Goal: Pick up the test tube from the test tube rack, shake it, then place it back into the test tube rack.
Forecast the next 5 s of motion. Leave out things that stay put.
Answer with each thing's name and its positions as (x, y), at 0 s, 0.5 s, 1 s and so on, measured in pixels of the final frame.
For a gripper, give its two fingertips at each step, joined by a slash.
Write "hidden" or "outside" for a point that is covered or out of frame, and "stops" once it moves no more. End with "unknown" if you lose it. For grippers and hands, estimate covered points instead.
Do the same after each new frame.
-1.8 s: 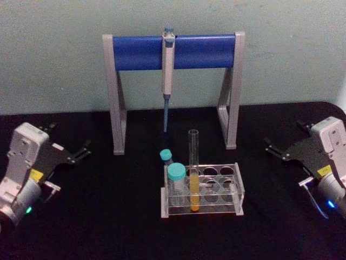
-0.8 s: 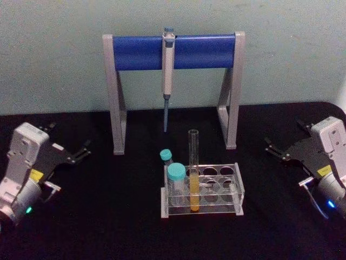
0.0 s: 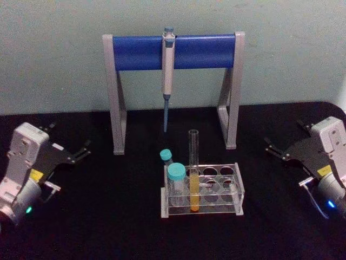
robot's right gripper: (269, 139)/(299, 122) (269, 139)/(299, 122) (269, 139)/(300, 122) (258, 151)/(287, 134) (229, 163)/(255, 145) (204, 164)/(226, 145) (189, 156)/(210, 137) (184, 158)/(205, 139) (183, 160)/(204, 141) (185, 158)/(202, 142) (190, 153)/(198, 146)

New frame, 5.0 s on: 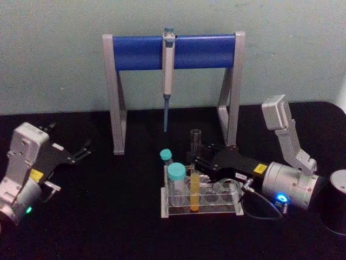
glass test tube with orange liquid: (195, 170) (197, 169) (198, 166) (196, 165) (201, 150) (205, 136) (210, 122) (219, 123) (225, 134) (210, 127) (210, 117)
robot's right gripper: (190, 153)/(198, 146) (192, 152)/(197, 147) (192, 150)/(197, 145) (191, 150)/(196, 144) (195, 135)/(201, 128) (204, 109)/(210, 104) (204, 104)/(210, 99) (221, 101)/(227, 96) (222, 118)/(228, 112) (202, 111)/(208, 106) (207, 99)/(214, 94)

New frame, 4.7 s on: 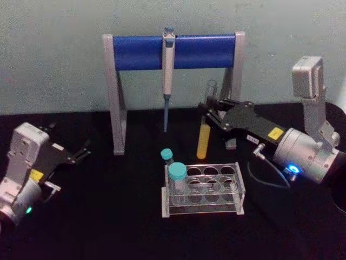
glass test tube with orange liquid: (207, 119) (212, 115) (220, 124) (227, 134) (214, 133) (212, 121) (214, 115) (224, 118) (221, 126) (210, 134) (212, 125)
robot's right gripper: (203, 103)/(209, 98) (209, 98)/(215, 94) (217, 98)/(224, 93) (226, 114)/(232, 109) (203, 115)/(209, 109) (206, 101)/(212, 96) (210, 100)/(216, 95) (219, 99)/(226, 94) (224, 113)/(231, 107) (202, 116)/(208, 111) (208, 101)/(214, 96)

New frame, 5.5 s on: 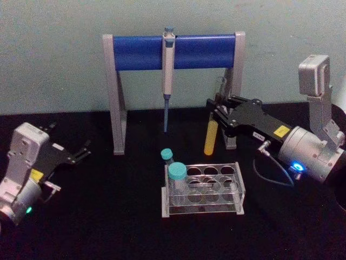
glass test tube with orange liquid: (215, 116) (215, 116) (215, 117) (210, 122) (204, 139) (202, 147) (200, 150) (199, 151) (197, 157) (196, 164) (196, 169)
robot's right gripper: (211, 100)/(217, 95) (211, 100)/(217, 95) (211, 101)/(217, 96) (207, 105)/(214, 99) (199, 123)/(204, 116) (197, 134)/(201, 127) (196, 135)/(201, 128) (194, 137)/(199, 130) (192, 143)/(197, 137) (191, 151)/(195, 145) (191, 156)/(196, 149)

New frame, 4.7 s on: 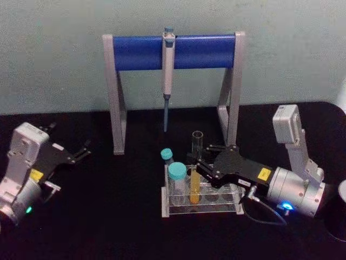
robot's right gripper: (191, 154)/(195, 147) (192, 157)/(196, 150) (192, 158)/(197, 152) (191, 158)/(197, 151) (186, 164)/(200, 146) (184, 167)/(203, 143) (185, 157)/(205, 132) (224, 104)/(254, 88) (253, 121)/(286, 115) (250, 151)/(281, 145) (248, 157)/(278, 151)

